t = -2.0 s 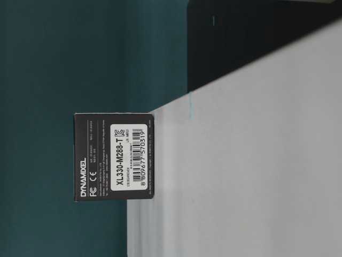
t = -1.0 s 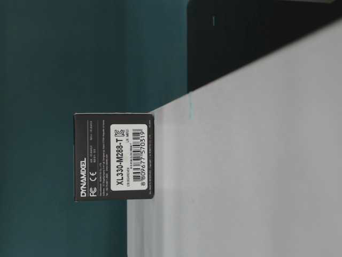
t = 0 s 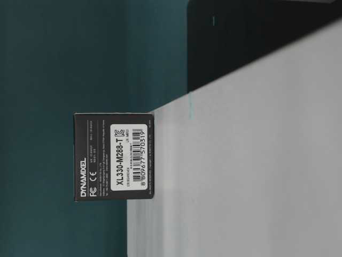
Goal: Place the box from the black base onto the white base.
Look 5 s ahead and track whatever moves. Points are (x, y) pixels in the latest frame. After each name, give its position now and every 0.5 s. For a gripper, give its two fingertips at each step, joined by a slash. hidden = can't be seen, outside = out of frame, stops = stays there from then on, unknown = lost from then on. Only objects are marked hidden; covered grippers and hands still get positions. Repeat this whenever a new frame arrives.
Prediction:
black Dynamixel box: (305, 1) (305, 1) (305, 1) (305, 1) (304, 2) (303, 2) (302, 3) (203, 5) (104, 7) (49, 50) (52, 127)

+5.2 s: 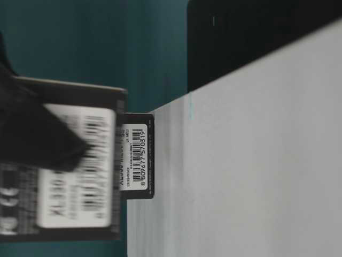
black Dynamixel box: (53, 160) (98, 176) (116, 175) stops
black gripper: (89, 146)/(83, 143) (141, 160)/(130, 155) (161, 159)/(147, 154) (175, 162)/(150, 154) (161, 176)/(131, 160) (108, 166)/(88, 153) (6, 104)/(2, 106) (19, 40)/(12, 45) outside outside outside

